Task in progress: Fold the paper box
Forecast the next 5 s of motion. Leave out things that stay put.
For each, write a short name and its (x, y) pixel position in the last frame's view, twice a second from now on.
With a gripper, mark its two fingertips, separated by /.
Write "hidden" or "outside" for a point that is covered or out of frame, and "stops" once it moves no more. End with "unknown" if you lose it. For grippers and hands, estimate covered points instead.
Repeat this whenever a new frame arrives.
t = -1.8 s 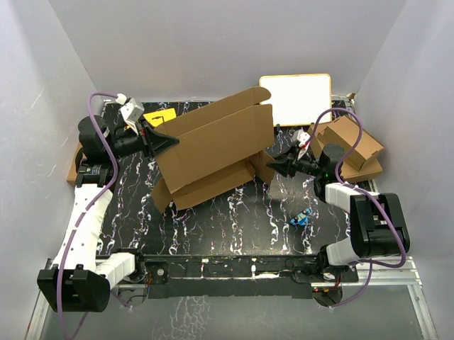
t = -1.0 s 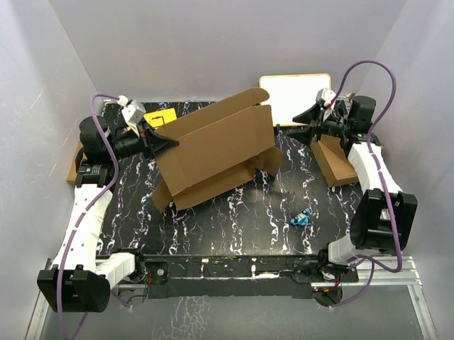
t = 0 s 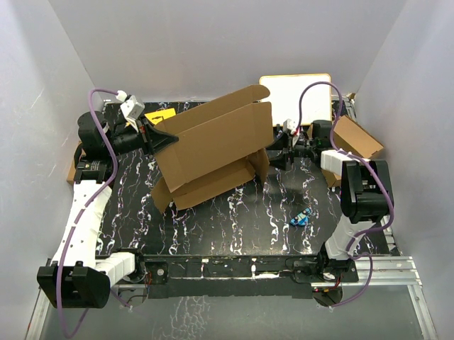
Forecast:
brown cardboard mailer box: (214, 148) (213, 147) (212, 147) (212, 146) (211, 145) (211, 145) (213, 150) (215, 156) (218, 164) (225, 176) (228, 182)
robot's left gripper: (179, 137)/(179, 137) (179, 136)/(179, 137) (179, 136)/(179, 136) (179, 135)/(179, 136) (179, 136)/(180, 137) (180, 135)/(180, 136) (179, 133)/(180, 134) (170, 123)/(172, 124) (159, 140)/(172, 140) (149, 159)/(166, 154) (166, 192)/(174, 179)
robot's right gripper: (263, 162)/(265, 148) (255, 171)/(256, 156) (250, 166)/(253, 153) (249, 160)/(251, 152) (246, 160)/(250, 151) (247, 159)/(249, 153) (248, 154)/(248, 153) (251, 140)/(252, 138) (264, 156)/(264, 155) (271, 159)/(272, 158) (270, 159)/(271, 158)

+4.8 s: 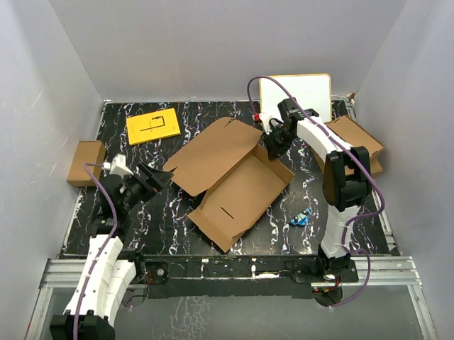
robot's left gripper: (160, 183)/(172, 173) (169, 188)/(174, 174) (178, 186)/(182, 174) (183, 174)/(183, 174) (183, 169)/(183, 169) stops
robot's right gripper: (270, 159)/(271, 158) (270, 160)/(271, 159) (270, 160)/(271, 159) (269, 160)/(270, 160) (268, 166)/(269, 165) (268, 175)/(271, 172) (271, 172)/(272, 171) (270, 176)/(274, 172) (273, 175)/(277, 169) (275, 178)/(277, 175) (268, 170)/(272, 165)

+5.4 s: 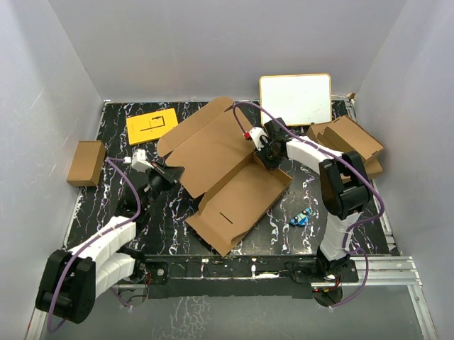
brown cardboard mailer box: (223, 174) (222, 166) (219, 162) (220, 165) (221, 170) (221, 172) (221, 172) (221, 172) (221, 173) (217, 174) (216, 174)
robot's left gripper: (182, 167)/(183, 167) (181, 155)/(181, 154) (166, 143)/(180, 137) (158, 158)/(170, 152) (163, 184)/(168, 181) (175, 180)/(177, 179) (172, 181)/(184, 177) (178, 181)/(188, 178) (183, 184)/(190, 182) (189, 183)/(194, 181) (192, 179)/(198, 176)
robot's right gripper: (268, 168)/(269, 166) (266, 163)/(276, 154) (278, 170)/(287, 159) (281, 173)/(286, 160) (264, 167)/(269, 153) (261, 162)/(272, 153) (262, 163)/(269, 160) (261, 165)/(266, 162) (261, 166)/(266, 164) (258, 170)/(263, 167) (257, 171)/(261, 169)

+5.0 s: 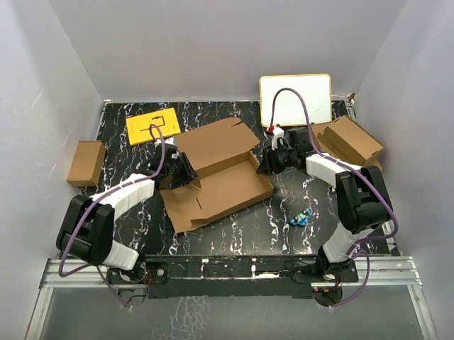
robot's left gripper: (192, 178)/(198, 176) (191, 175)/(198, 172) (186, 180)/(195, 176) (181, 184)/(189, 181) (183, 205)/(190, 201) (193, 219)/(197, 217) (191, 221)/(193, 221) (196, 214)/(197, 213) (203, 207)/(205, 206) (189, 202)/(196, 200) (155, 197)/(172, 190)

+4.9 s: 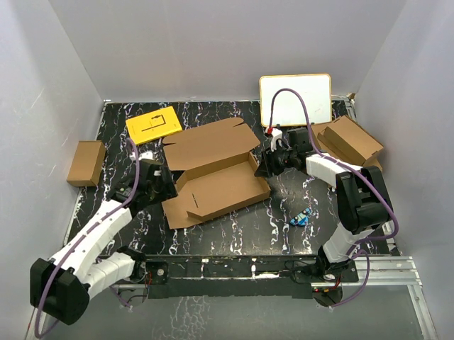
robot's left gripper: (157, 197)/(174, 191) (165, 207)/(176, 202) (175, 204)/(177, 203) (178, 202)/(179, 201) (183, 191)/(184, 191) (188, 187)/(190, 186) (187, 187)/(195, 183) (188, 190)/(197, 184) (188, 192)/(196, 185) (189, 189)/(196, 181) (189, 189)/(195, 181)

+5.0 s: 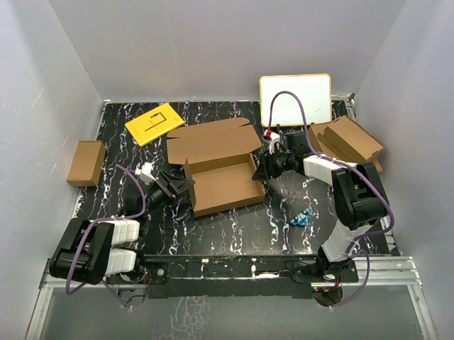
robot's left gripper: (189, 189)/(195, 181) (189, 188)/(193, 181) (190, 190)/(193, 181) (190, 190)/(192, 184) (188, 191)/(193, 184) (185, 194)/(192, 187) (187, 194)/(198, 186) (187, 195)/(197, 191) (186, 196)/(188, 196) (183, 193)/(184, 193) (178, 194)/(183, 193)

